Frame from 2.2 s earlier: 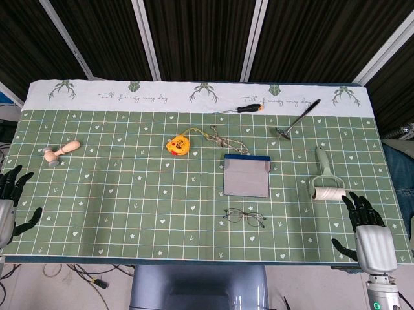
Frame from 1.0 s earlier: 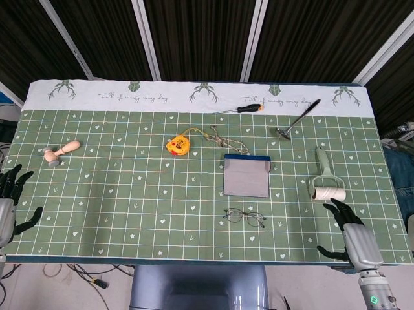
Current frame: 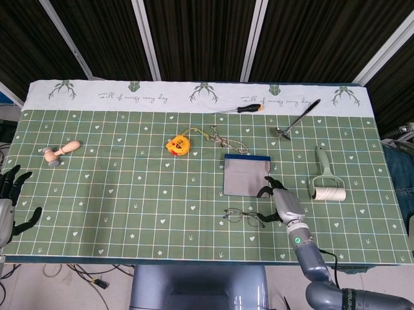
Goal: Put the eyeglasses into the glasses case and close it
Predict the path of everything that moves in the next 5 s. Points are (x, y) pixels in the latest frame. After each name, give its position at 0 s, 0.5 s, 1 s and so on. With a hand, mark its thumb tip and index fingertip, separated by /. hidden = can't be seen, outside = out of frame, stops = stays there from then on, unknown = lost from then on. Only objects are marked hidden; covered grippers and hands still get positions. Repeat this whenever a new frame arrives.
thin-framed eyeglasses: (245, 217) (245, 217) (245, 217) (245, 217) (245, 215) (245, 210) (247, 198) (250, 179) (250, 166) (247, 169) (245, 167)
right robot hand: (257, 214)/(258, 196) (246, 215)/(247, 200) (244, 218)/(246, 205) (244, 217)/(245, 208) (245, 215)/(246, 210) (246, 210)/(246, 207) (247, 198)/(248, 195) (251, 178)/(251, 175) (251, 165)/(251, 162) (247, 168)/(247, 165) (246, 168)/(245, 164)

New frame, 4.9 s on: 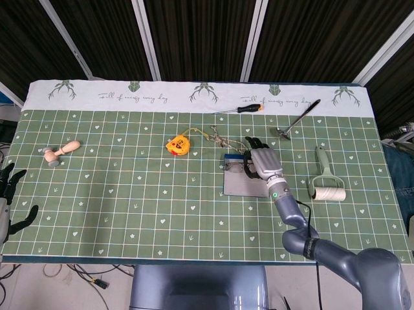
right robot hand: (245, 167)/(245, 164) (247, 170)/(245, 162) (245, 170)/(242, 145) (249, 178)/(243, 157) (256, 183)/(247, 166) (256, 183)/(249, 166) (255, 182)/(247, 164) (254, 180)/(246, 161) (255, 179)/(247, 161) (256, 197)/(252, 158) (258, 200)/(253, 164)

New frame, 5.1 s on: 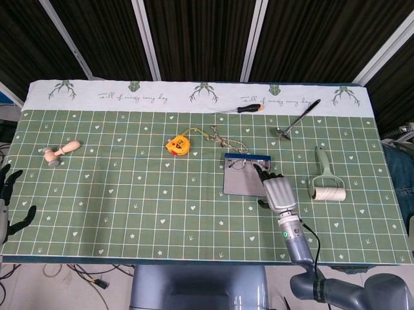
thin-framed eyeglasses: (248, 164) (248, 164) (248, 164) (248, 163) (248, 163) (247, 160) (247, 157) stops
blue glasses case with grey lining: (246, 175) (246, 175) (246, 175) (246, 174) (246, 173) (246, 170) (246, 164) (246, 161) stops
right robot hand: (259, 201)/(254, 165) (256, 200)/(252, 164) (252, 198)/(248, 165) (250, 196)/(246, 166) (249, 195)/(246, 167) (250, 191)/(246, 168) (250, 184)/(247, 164) (249, 177)/(246, 160) (248, 172)/(244, 158) (247, 171)/(246, 163) (246, 171)/(246, 166)

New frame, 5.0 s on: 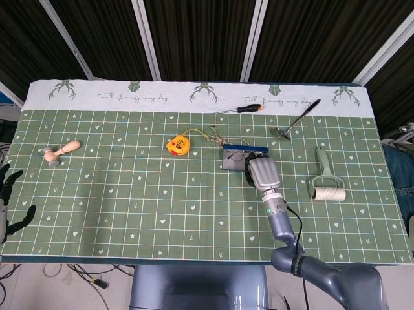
thin-framed eyeglasses: (246, 156) (241, 162) (237, 183) (234, 190) (232, 186) (233, 184) stops
blue glasses case with grey lining: (245, 158) (241, 164) (236, 185) (234, 189) (232, 185) (233, 184) stops
right robot hand: (246, 171)/(246, 166) (243, 176)/(243, 172) (244, 194)/(243, 189) (240, 197)/(238, 191) (239, 191)/(236, 181) (240, 188)/(235, 176) (238, 186)/(233, 173) (235, 187)/(228, 164) (237, 188)/(223, 149) (241, 189)/(227, 153) (242, 192)/(236, 165)

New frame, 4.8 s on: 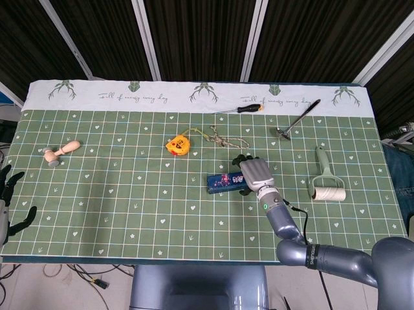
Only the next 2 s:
right robot hand: (241, 192)/(234, 163) (244, 191)/(240, 169) (245, 189)/(242, 169) (250, 189)/(242, 151) (301, 206)/(301, 161)

